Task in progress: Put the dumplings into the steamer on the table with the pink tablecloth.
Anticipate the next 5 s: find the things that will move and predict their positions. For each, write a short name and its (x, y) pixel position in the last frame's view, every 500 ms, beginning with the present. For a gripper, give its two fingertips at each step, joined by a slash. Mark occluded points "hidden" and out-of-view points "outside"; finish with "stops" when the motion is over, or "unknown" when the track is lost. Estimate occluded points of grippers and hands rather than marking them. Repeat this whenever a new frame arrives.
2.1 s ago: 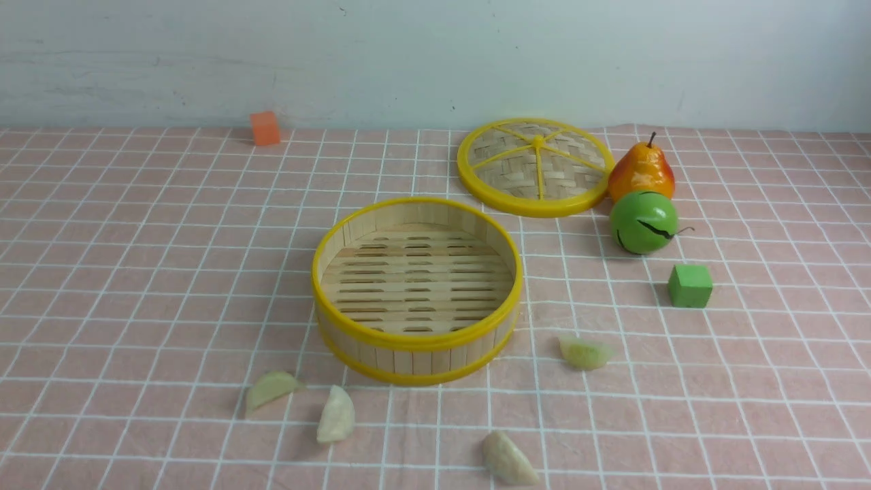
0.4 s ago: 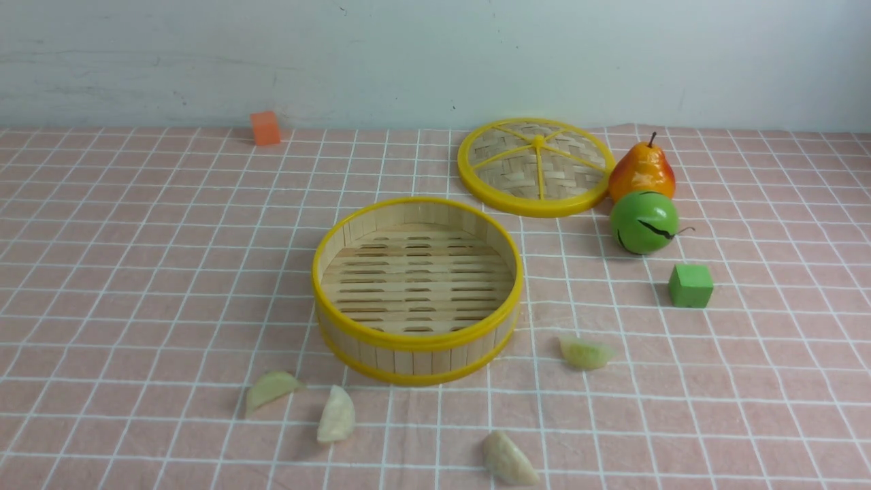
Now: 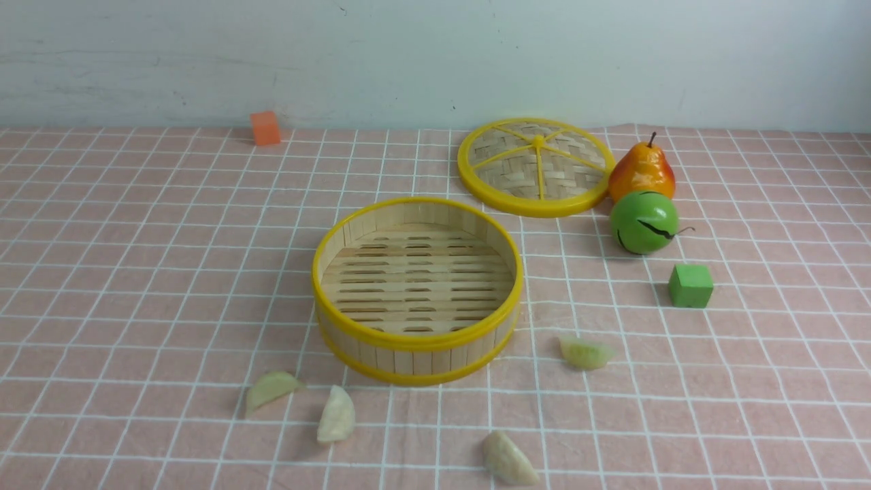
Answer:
pale green dumpling: (272, 391) (272, 391) (272, 391) (272, 391) (271, 391) (268, 393) (284, 337) (386, 258) (431, 263) stops
robot's left gripper: outside outside outside (96, 478)/(96, 478) (205, 368)/(229, 380) (262, 367)/(300, 397) (267, 345)/(288, 358) (422, 220)/(445, 227) (425, 256)/(454, 263) (379, 144)/(440, 156) (271, 181)/(345, 198)
robot's right gripper: outside outside outside (775, 385)/(776, 385) outside outside outside outside outside outside outside

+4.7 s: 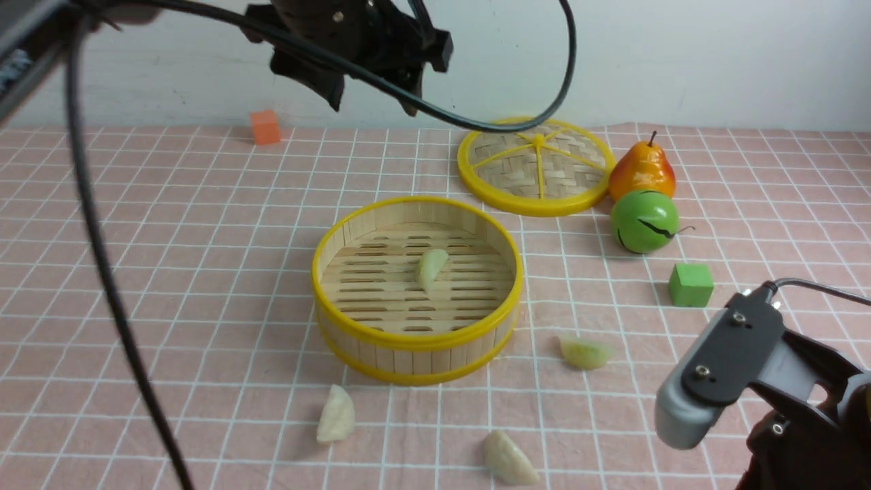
white dumpling: (336, 415) (336, 415) (333, 417) hidden hidden (396, 272) stops
cream dumpling: (509, 457) (509, 457) (509, 457) (509, 457) (509, 457) (509, 457) (509, 457) (509, 457) (504, 443) (481, 374) (457, 305)
robot's left gripper: (344, 92)/(413, 104) (242, 293)/(315, 309) (302, 410)/(362, 420) (316, 436)/(344, 441) (340, 261)/(369, 268) (389, 272)/(414, 279) (360, 273)/(399, 286) (275, 45)/(316, 49) (81, 303)/(81, 303) (88, 474)/(88, 474) outside
robot's right gripper: outside outside outside outside outside outside outside (626, 408)/(640, 388) (524, 443)/(560, 403) (480, 489)/(516, 442) (481, 390)/(497, 368)

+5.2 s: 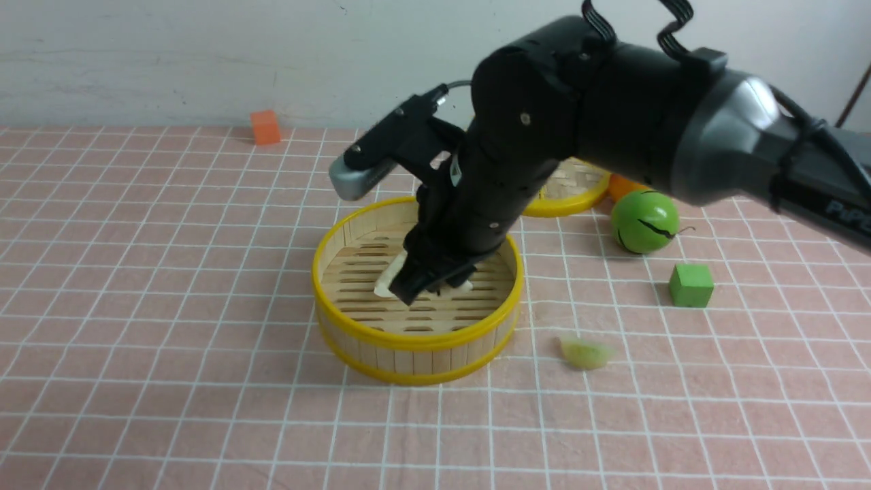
cream dumpling: (448, 278) (399, 316) stops
pale green dumpling: (585, 354) (585, 354) (585, 354) (585, 354) (585, 354) hidden hidden (456, 301) stops
robot's right gripper: (431, 292)/(449, 272) (383, 320)/(399, 303) (399, 293)/(443, 250) (535, 317)/(560, 283) (568, 367)/(585, 328) (582, 366)/(591, 351) (461, 261)/(478, 250) (438, 313)/(462, 298) (432, 195)/(467, 179) (568, 133)/(569, 133) (788, 221)/(789, 219)

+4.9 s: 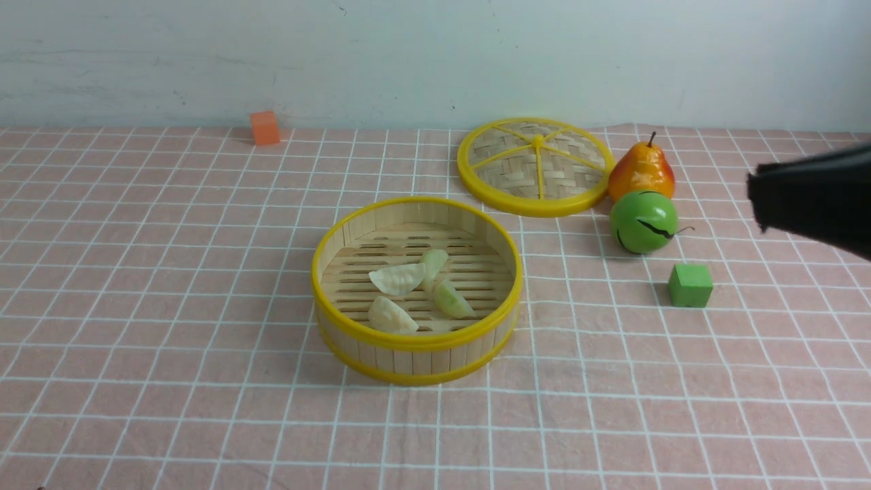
robot's right gripper: (752, 190)/(753, 189) (822, 328)/(823, 328) (848, 370)/(848, 370) outside outside stops

